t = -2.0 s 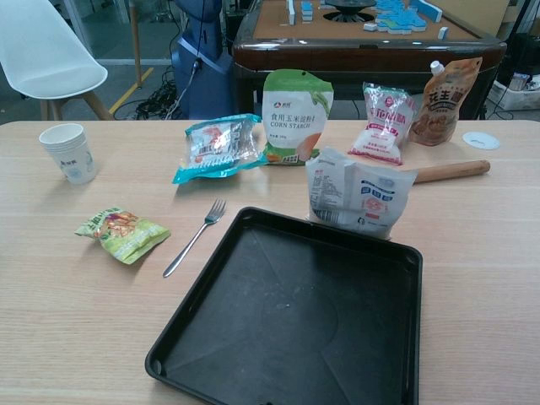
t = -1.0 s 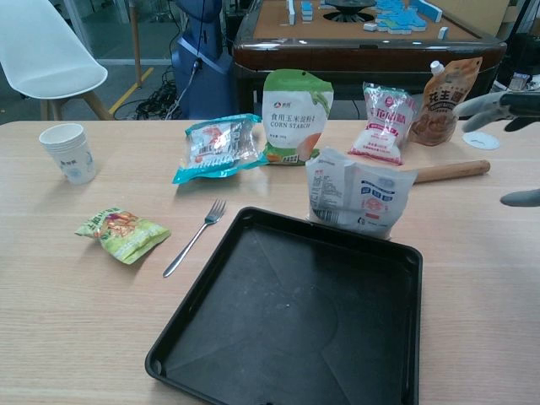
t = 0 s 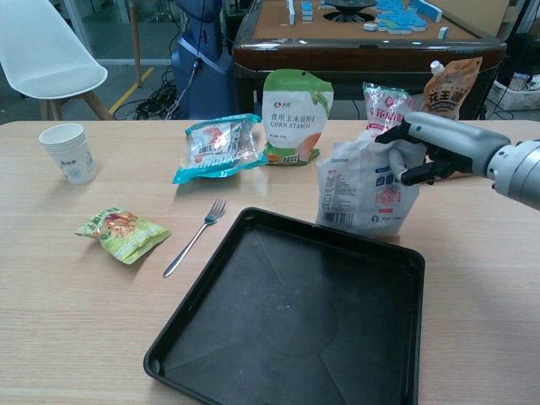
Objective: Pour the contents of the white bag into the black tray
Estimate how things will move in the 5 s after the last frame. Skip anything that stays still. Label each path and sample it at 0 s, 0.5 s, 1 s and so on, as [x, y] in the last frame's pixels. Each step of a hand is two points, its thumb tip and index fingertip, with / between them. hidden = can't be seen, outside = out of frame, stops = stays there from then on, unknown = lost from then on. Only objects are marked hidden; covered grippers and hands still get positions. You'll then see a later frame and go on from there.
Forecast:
white printed bag: [369, 188] [415, 201] [427, 206] [428, 207] [429, 207] [429, 207] [427, 219] [420, 211] [426, 159] [392, 151] [355, 178]
five-fingered robot hand: [392, 153]/[380, 154] [451, 160]/[430, 157] [465, 182]/[435, 154] [516, 200]/[476, 134] [519, 218]/[484, 151] [461, 242]/[440, 190] [429, 251]/[403, 197] [418, 235]/[412, 201] [432, 184]/[421, 153] [411, 160]/[386, 133] [371, 162]/[338, 157]

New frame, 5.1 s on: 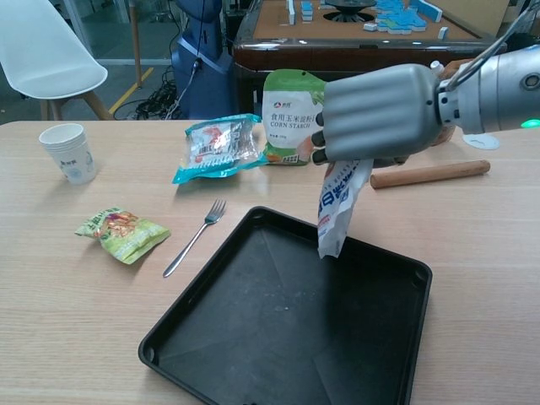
white printed bag: [348, 184] [343, 197] [354, 218] [346, 181] [353, 212] [346, 170] [358, 169] [364, 169] [364, 167] [370, 181] [395, 205]
five-fingered robot hand: [363, 163]/[328, 162] [354, 171]/[321, 170] [366, 194]/[336, 194] [363, 159]/[329, 159] [369, 187]/[336, 187] [365, 154]/[333, 148] [376, 172]/[353, 148] [387, 166]/[381, 140] [385, 170]/[389, 149] [392, 195]/[393, 171] [408, 226]/[411, 196]

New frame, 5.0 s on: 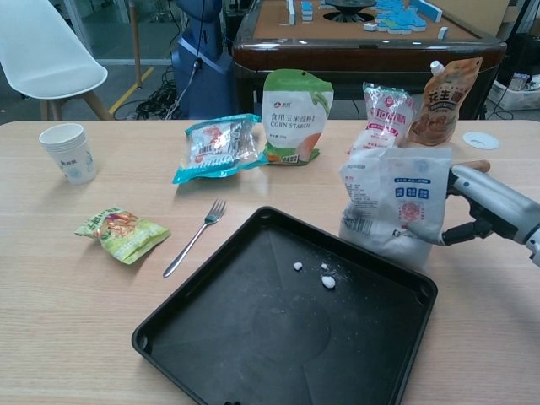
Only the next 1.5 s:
white printed bag: [395, 205] [398, 225] stops
five-fingered robot hand: [408, 226]/[411, 196] [443, 221]/[438, 194] [483, 202]/[479, 187] outside

